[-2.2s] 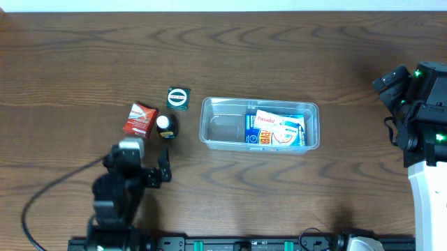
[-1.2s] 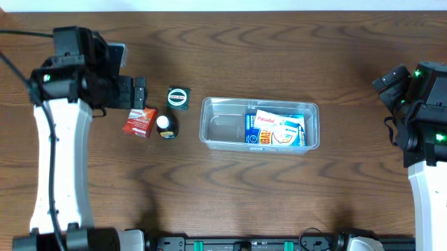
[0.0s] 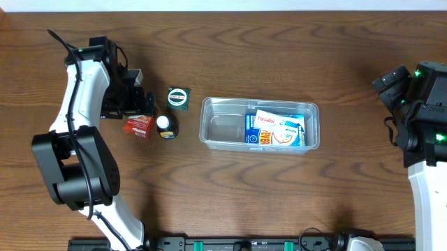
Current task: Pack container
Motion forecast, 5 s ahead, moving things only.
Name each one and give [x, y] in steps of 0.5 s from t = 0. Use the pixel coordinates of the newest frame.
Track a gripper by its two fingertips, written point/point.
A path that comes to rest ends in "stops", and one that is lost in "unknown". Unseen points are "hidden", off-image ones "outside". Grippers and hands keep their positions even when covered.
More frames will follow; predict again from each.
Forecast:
red medicine box: [140, 120] [140, 120] [140, 120] [140, 120] [138, 120] [136, 116] [141, 97] [183, 69] [205, 84] [227, 98] [233, 106]
robot's left gripper: [124, 115]/[154, 115] [123, 117]/[153, 119] [119, 113]/[149, 117] [122, 120]/[151, 125] [131, 118]/[148, 121] [131, 119]/[148, 121] [124, 92]/[142, 92] [192, 60]/[210, 64] [235, 76]/[254, 83] [229, 95]/[248, 97] [227, 105]/[245, 106]

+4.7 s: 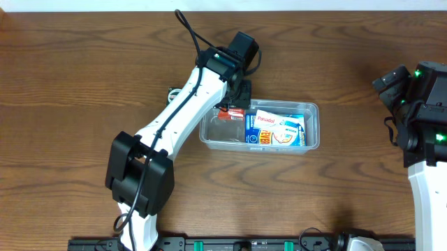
red medicine box: [233, 104] [233, 107] [232, 109] [228, 118] [230, 120] [231, 122] [232, 124] stops
robot's left gripper: [227, 101]/[245, 103] [227, 105]/[245, 105] [226, 107]/[244, 108] [223, 115]/[241, 116] [226, 112]/[244, 113] [227, 119]/[244, 120] [227, 121]/[245, 122] [227, 122]/[244, 123] [225, 122]/[246, 123] [224, 121]/[248, 122] [232, 111]/[257, 113]

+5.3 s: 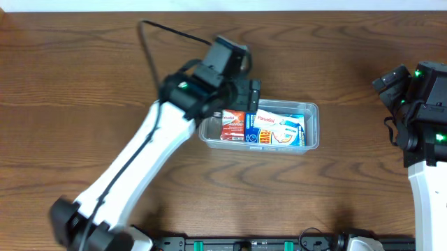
small green box with white circle: hidden [178, 98] [178, 98] [178, 98] [178, 98] [178, 98] [178, 98] [177, 98] [175, 99] [174, 102] [175, 84]
robot's left gripper: [229, 88]/[260, 93] [138, 66]/[173, 60] [131, 62]/[166, 59] [154, 77]/[185, 78] [158, 84]/[189, 86] [161, 95]/[191, 98] [163, 96]/[192, 100] [164, 98]/[192, 102] [168, 99]/[187, 101] [166, 102]/[185, 104] [168, 81]/[191, 83]

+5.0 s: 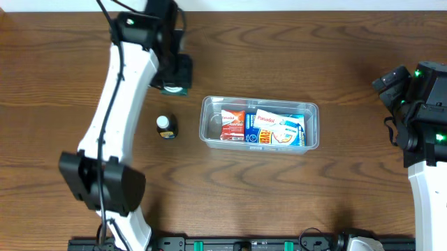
small green box with white circle: [175, 84] [232, 111] [236, 121] [234, 123] [235, 125] [234, 124] stops
robot's left gripper: [168, 81]/[191, 83] [224, 107]/[246, 112] [226, 119]/[248, 121] [226, 122]/[246, 124] [228, 126]/[247, 128] [227, 123]/[246, 125] [224, 123]/[248, 125] [227, 125]/[251, 127] [221, 123]/[246, 123] [221, 119]/[248, 119] [184, 104]/[218, 106]

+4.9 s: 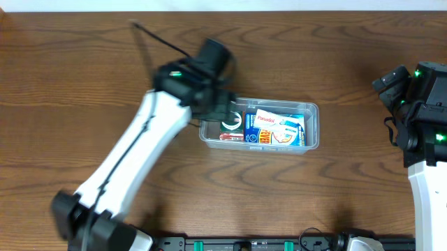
dark bottle with white cap: hidden hidden [166, 126] [166, 126] [166, 126] [164, 124] [186, 109] [202, 108] [212, 115] [211, 119] [211, 120]
robot's left gripper: [200, 110]/[233, 112] [140, 106]/[175, 105] [145, 122]/[176, 121] [151, 123]/[176, 123] [159, 124]/[169, 124] [159, 122]/[166, 122] [180, 99]/[188, 100] [204, 105]/[211, 109] [207, 108]/[211, 115] [208, 110]/[210, 117] [214, 108]/[215, 115]

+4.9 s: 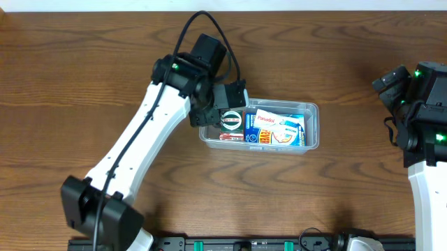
robot's left gripper: [213, 107]/[215, 114] [209, 107]/[209, 115] [208, 105]/[209, 112] [208, 104]/[209, 111] [209, 112]/[209, 119] [210, 113]/[211, 120] [211, 116]/[212, 126] [211, 108]/[213, 134] [210, 99]/[213, 128] [173, 88]/[201, 114] [128, 100]/[165, 100]

